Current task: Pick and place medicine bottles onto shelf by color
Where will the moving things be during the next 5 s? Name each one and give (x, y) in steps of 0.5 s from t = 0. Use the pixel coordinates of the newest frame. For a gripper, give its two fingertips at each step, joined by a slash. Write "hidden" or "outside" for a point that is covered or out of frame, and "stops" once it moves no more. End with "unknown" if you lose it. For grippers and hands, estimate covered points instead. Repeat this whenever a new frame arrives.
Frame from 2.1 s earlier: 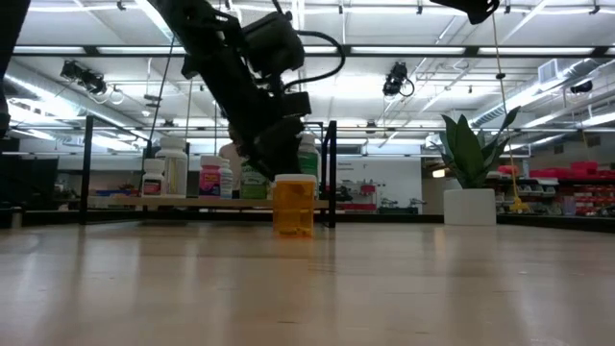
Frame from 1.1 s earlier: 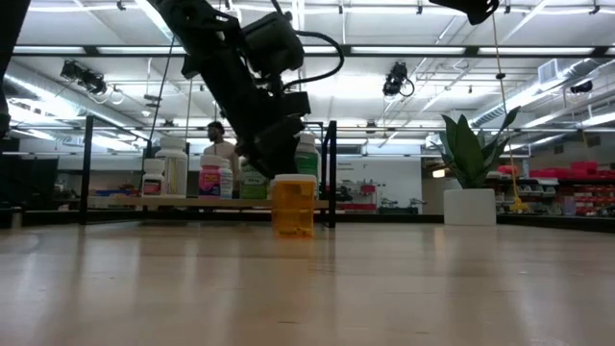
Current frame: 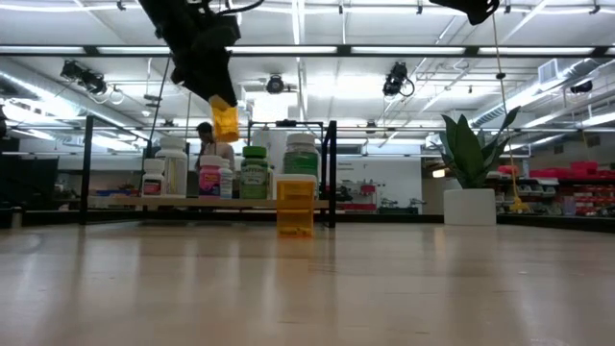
small amber pill bottle: (224, 117) (213, 112) (189, 138) (194, 151) (202, 158) (201, 162) (195, 166) (192, 168) (191, 168) (190, 174) (190, 178)
robot's left gripper: (228, 110)/(238, 105) (213, 104)/(224, 104) (189, 130)/(201, 131) (195, 140)/(207, 142) (206, 149)/(218, 153) (195, 155)/(208, 159) (194, 158)/(207, 162) (190, 160)/(207, 162) (187, 159)/(204, 161) (185, 166)/(203, 170) (183, 166)/(204, 171)
robot's right gripper: outside outside/(427, 1) outside/(428, 2) outside/(427, 0) outside outside/(427, 0) outside outside outside stops

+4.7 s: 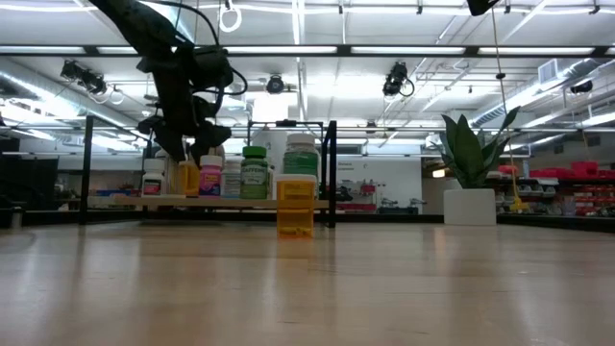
robot's left gripper: (184, 167)/(202, 171) (183, 166)/(204, 171) (196, 151)/(214, 158) (194, 148)/(205, 155) (190, 152)/(200, 158) (196, 153)/(207, 157) (225, 125)/(231, 118) (227, 126)/(225, 115) (255, 178)/(252, 172) (289, 182)/(287, 178) (301, 199)/(302, 196)

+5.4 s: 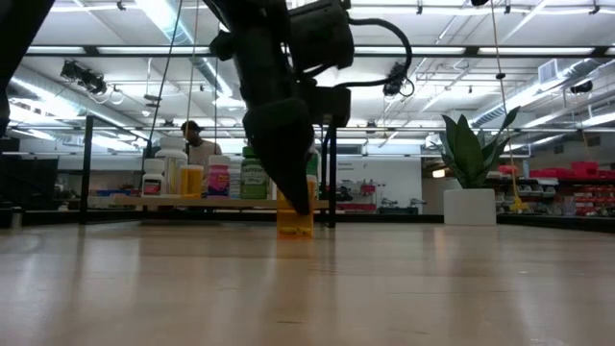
large amber pill bottle: (295, 206) (294, 205) (293, 205) (278, 184) (240, 170) (202, 157) (187, 161) (187, 175) stops
robot's left gripper: (306, 213)/(306, 214) (308, 215)/(306, 217) (303, 216)/(301, 218) (288, 199)/(285, 199) (248, 172)/(245, 170) (205, 161)/(208, 161) (189, 171)/(199, 171) (187, 181)/(198, 183) stops

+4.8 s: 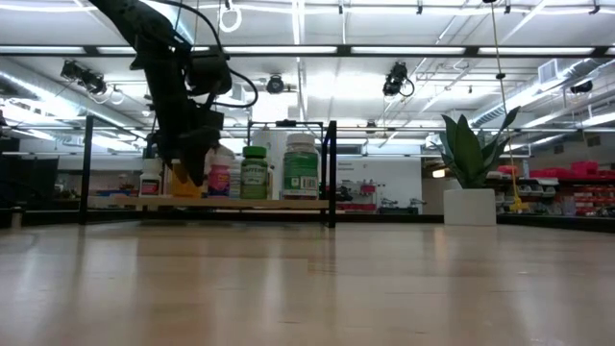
robot's left gripper: (185, 183)/(199, 187) (187, 182)/(201, 186) (191, 167)/(205, 168) (203, 145)/(217, 143) (212, 86)/(216, 75) (194, 45)/(188, 30) (172, 47)/(159, 30) (150, 39)/(133, 23) (147, 36)/(130, 16) stops
robot's right gripper: outside outside outside outside outside/(448, 12) outside/(467, 17) (507, 5)/(475, 43) (495, 31)/(476, 61) stops

